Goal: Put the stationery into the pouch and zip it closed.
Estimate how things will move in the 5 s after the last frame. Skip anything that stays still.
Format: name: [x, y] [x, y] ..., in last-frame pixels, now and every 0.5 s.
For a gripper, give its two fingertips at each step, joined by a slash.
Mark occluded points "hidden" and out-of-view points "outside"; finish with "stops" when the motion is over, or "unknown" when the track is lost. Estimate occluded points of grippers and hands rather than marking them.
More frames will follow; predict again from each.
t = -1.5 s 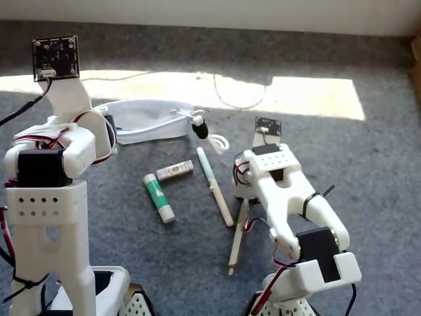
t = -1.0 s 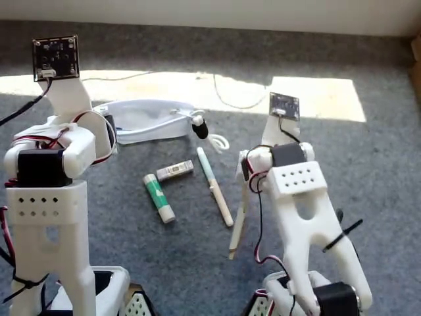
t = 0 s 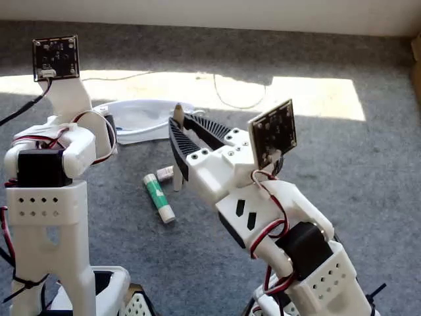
white mesh zipper pouch: [145, 121] [145, 121] [145, 121] [145, 121] [145, 121] [144, 121] [139, 119] [130, 119] [119, 121] [112, 122] [110, 121]
beige pencil: [178, 147] [167, 124] [156, 101] [149, 94] [148, 115] hidden hidden hidden hidden hidden hidden
left gripper: [99, 113]/[103, 113] [99, 113]/[103, 113] [99, 113]/[103, 113] [99, 113]/[103, 113] [99, 113]/[103, 113] [97, 112]/[102, 112] [91, 112]/[96, 111] [81, 112]/[86, 111] [69, 114]/[73, 113] [60, 115]/[64, 113] [57, 115]/[62, 113]
right gripper: [170, 118]/[184, 115] [158, 97]/[173, 92] [147, 75]/[161, 68] [137, 71]/[152, 63] [134, 100]/[148, 88] [151, 121]/[167, 105] [186, 141]/[203, 129] [207, 159]/[225, 151] [205, 166]/[224, 159] [203, 169]/[219, 163] [204, 168]/[214, 165]

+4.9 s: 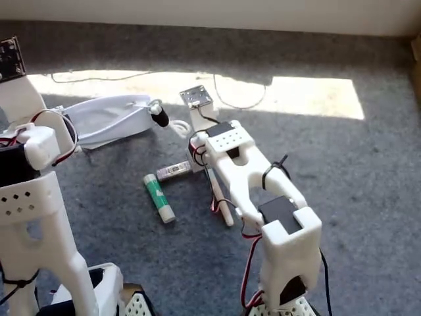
white mesh zipper pouch: [108, 122] [118, 120] [129, 118] [142, 120] [144, 123] stops
pastel blue and pink pen: [215, 186] [227, 189] [239, 191] [250, 190] [253, 193] [253, 199] [254, 205] [256, 193] [248, 165] [199, 137] [166, 115]
left gripper: [55, 115]/[59, 114] [69, 113]/[73, 112] [83, 110]/[88, 110] [97, 109]/[102, 109] [98, 112]/[103, 112] [97, 114]/[102, 114] stops
right gripper: [202, 168]/[212, 165] [215, 169]/[224, 166] [227, 170]/[237, 167] [239, 169]/[249, 166] [241, 170]/[252, 168] [241, 176]/[255, 173] [242, 182]/[257, 179] [245, 169]/[256, 166] [237, 137]/[250, 134] [184, 112]/[200, 105] [150, 92]/[168, 82]

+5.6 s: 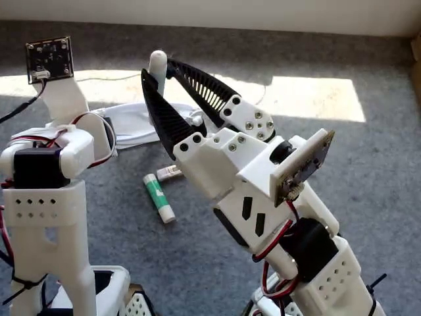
white mesh zipper pouch: [143, 124] [143, 124] [143, 125] [143, 126] [142, 126] [134, 125] [106, 123] [79, 123] [57, 130] [54, 133] [54, 133]
pastel blue and pink pen: [157, 92] [151, 103] [148, 118] [148, 128] [150, 131] hidden hidden hidden hidden hidden hidden
left gripper: [97, 116]/[101, 116] [97, 116]/[101, 116] [97, 116]/[101, 116] [97, 116]/[101, 116] [96, 116]/[101, 116] [88, 115]/[92, 115] [58, 114]/[63, 113] [30, 118]/[34, 115] [8, 133]/[13, 131] [4, 137]/[9, 134] [4, 137]/[9, 134]
right gripper: [143, 69]/[167, 60] [136, 80]/[156, 72] [134, 97]/[152, 90] [132, 117]/[146, 105] [138, 129]/[154, 110] [146, 134]/[165, 114] [162, 149]/[180, 133] [174, 167]/[191, 153] [168, 188]/[186, 176] [152, 196]/[168, 185] [150, 196]/[164, 187]

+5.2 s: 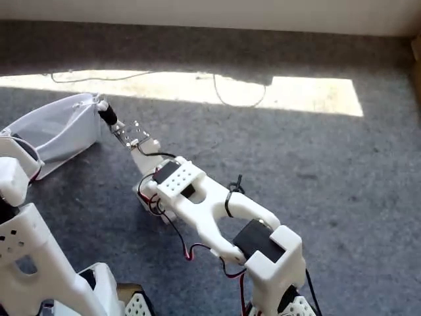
white mesh zipper pouch: [54, 133] [61, 130] [90, 122] [118, 119] [118, 121] stops
green and white glue stick: [160, 199] [174, 194] [202, 179] [228, 170] [234, 185] [234, 186] [223, 174] [209, 159] [195, 144] [162, 124] [141, 99]
left gripper: [4, 137]/[9, 134] [11, 134]/[16, 131] [43, 125]/[48, 123] [71, 119]/[76, 118] [73, 120]/[78, 119] stops
right gripper: [149, 196]/[162, 188] [163, 190]/[176, 183] [192, 173]/[205, 168] [219, 164]/[233, 160] [223, 180]/[239, 176] [224, 180]/[238, 176] [212, 170]/[228, 164] [197, 158]/[215, 150] [182, 145]/[202, 136] [147, 122]/[169, 111] [126, 93]/[149, 82]

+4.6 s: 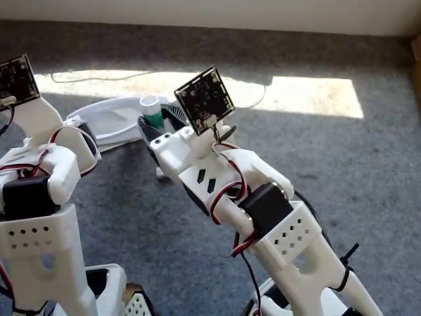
white mesh zipper pouch: [117, 122] [117, 122] [117, 123] [119, 125] [121, 132] [123, 134] [124, 130] [116, 125] [97, 124] [78, 125] [60, 132]
pastel blue and pink pen: hidden hidden hidden hidden hidden hidden [120, 130] [115, 130] [96, 131] [75, 134] [55, 144]
green and white glue stick: [155, 120] [141, 98] [137, 96] [128, 109] [118, 132] [121, 132] [123, 121] [121, 120] [105, 118] [87, 119] [69, 126]
left gripper: [72, 122]/[77, 121] [72, 122]/[77, 121] [72, 123]/[77, 121] [73, 124]/[78, 122] [74, 124]/[78, 123] [76, 124]/[81, 123] [77, 124]/[82, 122] [71, 123]/[76, 122] [51, 126]/[56, 124] [31, 132]/[36, 129] [15, 147]/[20, 144]
right gripper: [140, 118]/[162, 107] [125, 92]/[149, 81] [123, 90]/[147, 80] [114, 105]/[134, 94] [100, 130]/[113, 113] [102, 132]/[116, 114] [115, 126]/[130, 104] [158, 99]/[179, 81] [172, 87]/[197, 73] [183, 79]/[210, 70] [185, 88]/[212, 85]

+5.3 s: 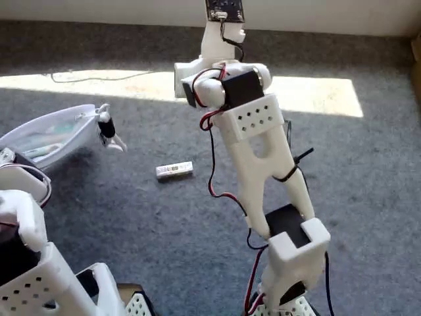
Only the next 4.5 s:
white eraser in printed sleeve: [174, 171] [174, 171] [174, 171] [173, 171] [169, 172] [169, 171] [175, 169] [197, 160] [213, 158] [216, 158]
right gripper: [186, 93]/[214, 94] [183, 118]/[209, 125] [174, 142]/[198, 150] [173, 159]/[194, 170] [169, 162]/[183, 174] [170, 162]/[180, 172] [177, 157]/[188, 165] [194, 146]/[207, 150] [207, 146]/[221, 146] [203, 143]/[226, 144]

